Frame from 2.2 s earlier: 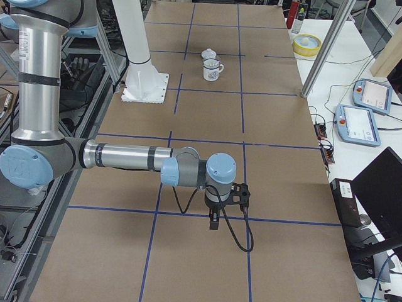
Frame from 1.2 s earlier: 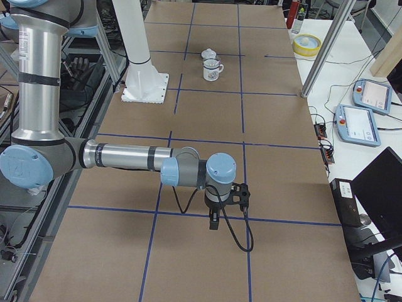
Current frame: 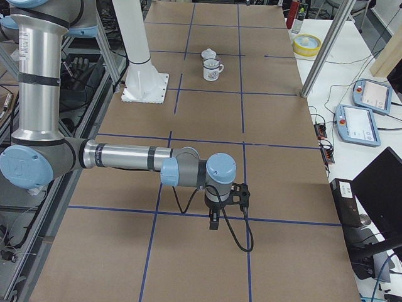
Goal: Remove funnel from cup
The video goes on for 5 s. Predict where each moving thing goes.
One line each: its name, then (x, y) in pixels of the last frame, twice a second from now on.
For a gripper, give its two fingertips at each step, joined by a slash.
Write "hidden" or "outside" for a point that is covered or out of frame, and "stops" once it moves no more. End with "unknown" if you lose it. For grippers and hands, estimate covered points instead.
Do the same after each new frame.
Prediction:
clear glass funnel: (212, 63) (212, 63) (212, 63) (212, 63) (212, 63) (212, 62) (211, 59) (209, 54) (213, 50) (232, 49) (252, 48)
robot's left gripper: (243, 11)/(244, 14) (230, 38)/(233, 43) (219, 54)/(223, 62) (215, 63)/(218, 71) (216, 66)/(217, 70) (215, 67)/(216, 70) (214, 66)/(214, 67) (211, 57)/(211, 58) (221, 46)/(221, 46) (244, 32)/(245, 32) (262, 38)/(263, 38)

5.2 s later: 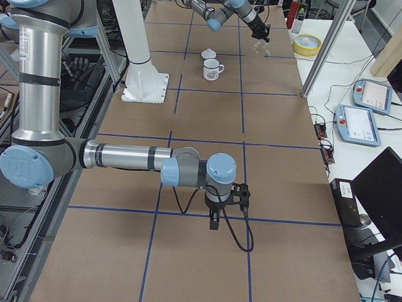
clear glass funnel: (261, 47) (266, 54) (266, 57) (264, 59) stops
robot's left gripper: (267, 44)/(268, 44) (271, 49)/(272, 49) (269, 54)/(269, 54) (267, 56)/(268, 55) (261, 56)/(270, 51) (254, 46)/(263, 45) (238, 29)/(243, 32) (222, 23)/(225, 29) (209, 36)/(210, 42) (207, 45)/(208, 51) (209, 50)/(210, 56)

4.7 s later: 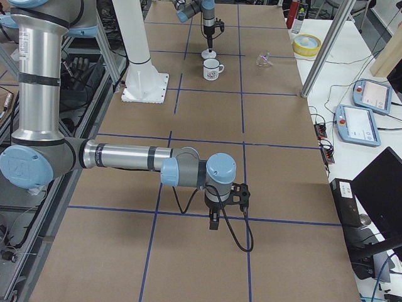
white lid with knob: (209, 54) (209, 54) (209, 54) (209, 54) (209, 54) (209, 53) (209, 48) (209, 45) (212, 50) (214, 56) (213, 60)
robot's left gripper: (208, 48)/(209, 54) (208, 50)/(209, 57) (207, 51)/(208, 57) (207, 51)/(208, 57) (207, 51)/(208, 56) (207, 52)/(208, 56) (207, 51)/(208, 53) (207, 41)/(208, 44) (210, 45)/(212, 47) (212, 55)/(214, 58) (211, 58)/(213, 61)

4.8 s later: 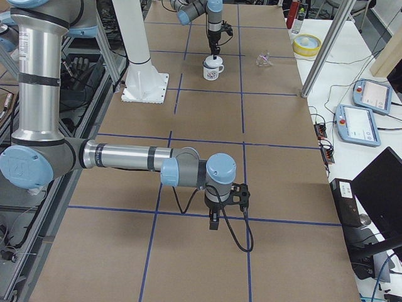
robot's left gripper: (212, 58)/(214, 61) (211, 57)/(212, 60) (210, 58)/(212, 61) (210, 58)/(212, 61) (210, 59)/(211, 62) (209, 59)/(211, 62) (209, 59)/(211, 62) (208, 49)/(212, 56) (223, 21)/(224, 28) outside outside

